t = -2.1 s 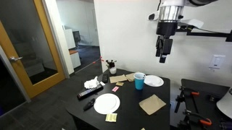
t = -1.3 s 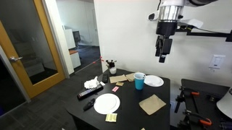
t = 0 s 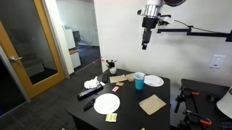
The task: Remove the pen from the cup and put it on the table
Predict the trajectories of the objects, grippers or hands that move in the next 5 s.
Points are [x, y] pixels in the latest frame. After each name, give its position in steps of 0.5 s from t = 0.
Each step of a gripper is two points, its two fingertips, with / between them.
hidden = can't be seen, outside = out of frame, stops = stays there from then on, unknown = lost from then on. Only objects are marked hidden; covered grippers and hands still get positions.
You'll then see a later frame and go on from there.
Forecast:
gripper: [143, 45]/[144, 49] [144, 46]/[145, 51] [148, 51]/[149, 56] [148, 57]/[149, 61] [147, 61]/[149, 65] [145, 62]/[149, 67] [145, 63]/[149, 67] [145, 66]/[149, 70] [142, 68]/[145, 72] [139, 70]/[141, 74] [137, 72]/[138, 75]

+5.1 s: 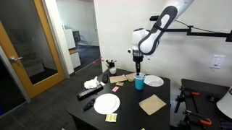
black and white marker pen: [141, 81] [141, 81] [141, 81] [141, 81] [141, 81] [141, 81] [141, 81] [141, 81] [139, 74] [138, 66] [138, 63]
gripper: [137, 72]/[138, 75] [137, 73]/[138, 76] [139, 73]/[139, 76] [140, 74]/[141, 77] [141, 75]/[142, 78] [142, 75]/[143, 78] [142, 77]/[142, 78] [141, 77]/[141, 77] [140, 71]/[140, 72] [139, 62]/[139, 63] [139, 58]/[139, 58]

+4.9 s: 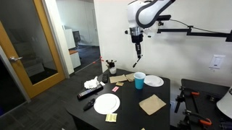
black and white marker pen: [138, 61] [138, 67] [133, 79] [129, 83] [125, 86] [123, 89] [123, 90] [124, 92] stops
gripper: [139, 57]/[139, 58] [140, 62]/[140, 63] [136, 75]/[136, 76] [131, 83]/[130, 83] [128, 84]/[127, 85] [124, 87]/[123, 88] [123, 86]/[122, 86] [125, 86]/[124, 87] [127, 86]/[121, 89] [127, 83]/[118, 89] [129, 76]/[122, 82]

